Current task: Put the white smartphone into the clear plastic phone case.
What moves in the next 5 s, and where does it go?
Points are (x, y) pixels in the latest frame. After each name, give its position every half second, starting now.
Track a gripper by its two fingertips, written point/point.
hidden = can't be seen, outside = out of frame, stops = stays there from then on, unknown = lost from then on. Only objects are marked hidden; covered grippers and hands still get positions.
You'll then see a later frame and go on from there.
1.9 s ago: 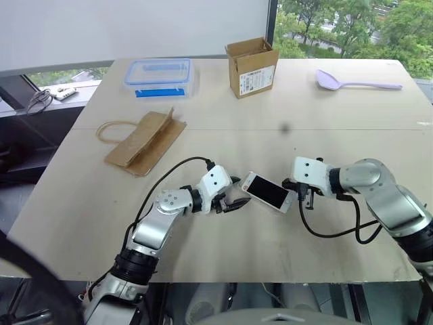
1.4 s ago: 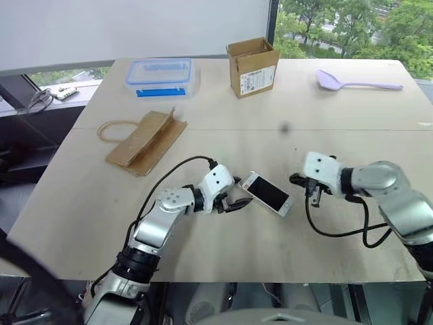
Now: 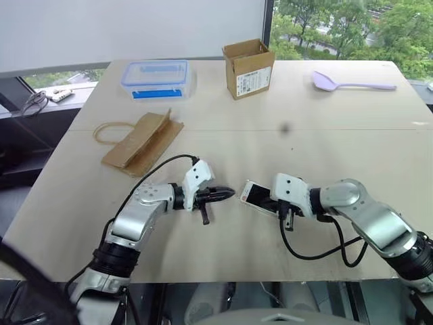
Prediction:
white smartphone: (267, 200) (268, 200) (270, 201) (272, 202) (272, 202) (268, 200) (257, 192) (252, 186) (252, 190) stops
clear plastic phone case: (265, 200) (266, 201) (269, 202) (270, 202) (271, 203) (267, 202) (257, 194) (252, 187) (252, 191) stops
left gripper: (235, 191)/(235, 193) (236, 188)/(237, 190) (240, 189)/(241, 191) (243, 191)/(243, 193) (243, 192)/(244, 194) (240, 191)/(241, 193) (231, 190)/(232, 192) (227, 192)/(228, 194) (227, 201)/(227, 203) (227, 205)/(227, 207) (223, 198)/(223, 200)
right gripper: (260, 201)/(260, 203) (284, 202)/(284, 204) (298, 208)/(298, 210) (294, 213)/(294, 215) (299, 214)/(299, 216) (295, 211)/(295, 213) (282, 194)/(282, 196) (277, 181)/(277, 183) (277, 186)/(277, 188) stops

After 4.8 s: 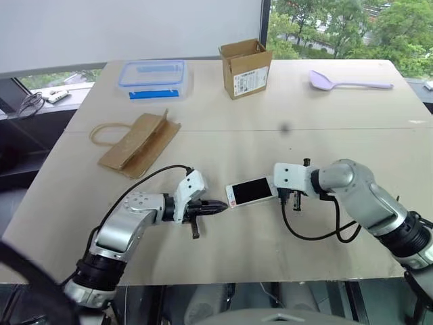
left gripper: (227, 205)/(227, 207) (237, 196)/(237, 198) (247, 191)/(247, 193) (247, 192)/(247, 194) (246, 196)/(246, 198) (245, 199)/(245, 201) (245, 200)/(245, 202) (246, 197)/(246, 199) stops
right gripper: (277, 188)/(277, 190) (278, 180)/(278, 182) (271, 180)/(271, 182) (267, 185)/(267, 187) (264, 187)/(264, 189) (260, 189)/(260, 191) (256, 188)/(256, 190) (262, 188)/(262, 190) (274, 194)/(274, 196) (271, 195)/(271, 197) (267, 194)/(267, 196)

